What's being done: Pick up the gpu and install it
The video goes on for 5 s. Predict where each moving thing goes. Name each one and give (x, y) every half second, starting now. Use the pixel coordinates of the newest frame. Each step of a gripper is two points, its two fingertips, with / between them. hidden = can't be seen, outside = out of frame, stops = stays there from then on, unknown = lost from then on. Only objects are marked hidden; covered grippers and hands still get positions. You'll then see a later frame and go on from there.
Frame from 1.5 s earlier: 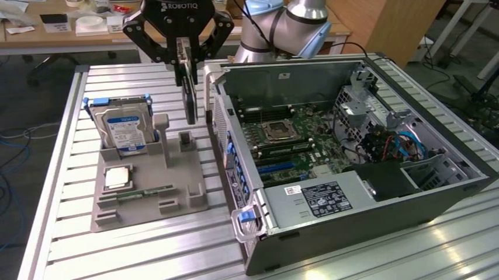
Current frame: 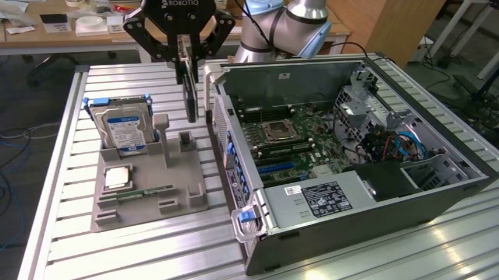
graphics card: (188, 82) (195, 82) (201, 82) (208, 82) (215, 82) (224, 82) (233, 81) (242, 81) (252, 80) (262, 80) (270, 79)
gripper: (194, 80)/(183, 80) (201, 79)/(190, 80) (208, 78)/(197, 79) (214, 78)/(202, 79) (220, 77)/(209, 78) (226, 77)/(215, 78) (236, 76)/(226, 77) (246, 75)/(236, 76) (255, 75)/(245, 76) (264, 74)/(254, 75) (274, 73)/(264, 74)

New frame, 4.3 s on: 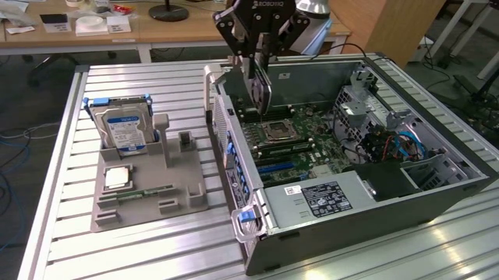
graphics card: (258, 80) (267, 79) (276, 78) (284, 77) (293, 76) (300, 76) (307, 75) (313, 75) (320, 74) (326, 73) (332, 73)
gripper: (261, 74)/(251, 75) (270, 74)/(260, 74) (280, 73)/(270, 74) (290, 72)/(280, 73) (297, 72)/(288, 72) (309, 71)/(300, 71) (315, 70)/(306, 71) (318, 70)/(309, 71) (323, 70)/(315, 70) (328, 69)/(319, 70) (334, 69)/(326, 70)

